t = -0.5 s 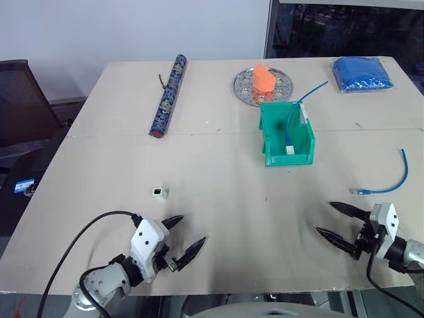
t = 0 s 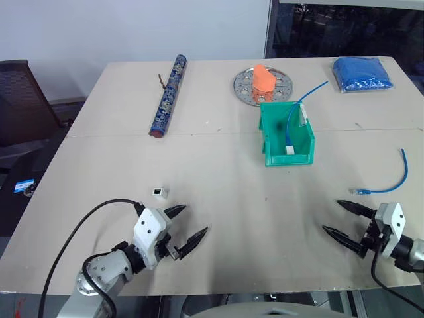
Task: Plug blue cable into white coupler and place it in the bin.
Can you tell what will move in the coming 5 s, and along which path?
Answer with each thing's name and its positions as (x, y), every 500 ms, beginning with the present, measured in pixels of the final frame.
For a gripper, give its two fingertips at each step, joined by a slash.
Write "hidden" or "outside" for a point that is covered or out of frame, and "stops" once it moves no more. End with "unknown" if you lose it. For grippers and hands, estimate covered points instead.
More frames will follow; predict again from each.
blue network cable: (394, 184) (391, 183) (389, 181) (384, 182) (309, 185) (301, 189) (301, 187) (301, 182) (306, 167) (309, 159) (313, 155)
left gripper: (186, 205)/(209, 227) (206, 200)/(222, 230) (226, 195)/(235, 234) (225, 186)/(235, 225) (220, 182)/(229, 218) (238, 178)/(244, 209) (253, 178)/(256, 203) (259, 183)/(261, 193) (270, 176)/(272, 180) (273, 171)/(275, 177) (248, 160)/(260, 174)
right gripper: (337, 201)/(322, 225) (347, 190)/(335, 212) (358, 179)/(348, 198) (344, 187)/(344, 192) (266, 187)/(267, 192) (275, 167)/(270, 197) (296, 181)/(285, 209) (298, 190)/(287, 217) (287, 176)/(279, 191) (278, 164)/(275, 171) (279, 160)/(277, 165)

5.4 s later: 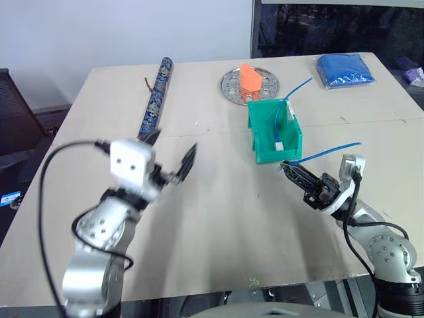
blue network cable: (319, 154) (311, 156) (313, 158) (303, 153) (293, 149) (286, 147) (279, 146) (274, 144) (275, 138) (292, 111) (282, 94)
white cable coupler: hidden (158, 193) (162, 193) (200, 194) (238, 194) (253, 194) (253, 194) (252, 193) (251, 189) (263, 163) (265, 137)
left gripper: (161, 129)/(197, 142) (143, 185)/(176, 189) (160, 187)/(176, 187) (202, 189)/(213, 193) (244, 190)/(250, 200) (260, 191)/(264, 203) (259, 191)/(263, 203) (257, 188)/(261, 202) (252, 181)/(257, 202) (238, 160)/(248, 186) (232, 135)/(250, 159)
right gripper: (284, 161)/(281, 165) (277, 165)/(274, 170) (278, 166)/(276, 170) (269, 174)/(268, 180) (259, 182)/(260, 189) (254, 185)/(255, 193) (251, 186)/(252, 194) (249, 183)/(250, 191) (250, 175)/(250, 182) (264, 147)/(263, 153) (271, 116)/(268, 121)

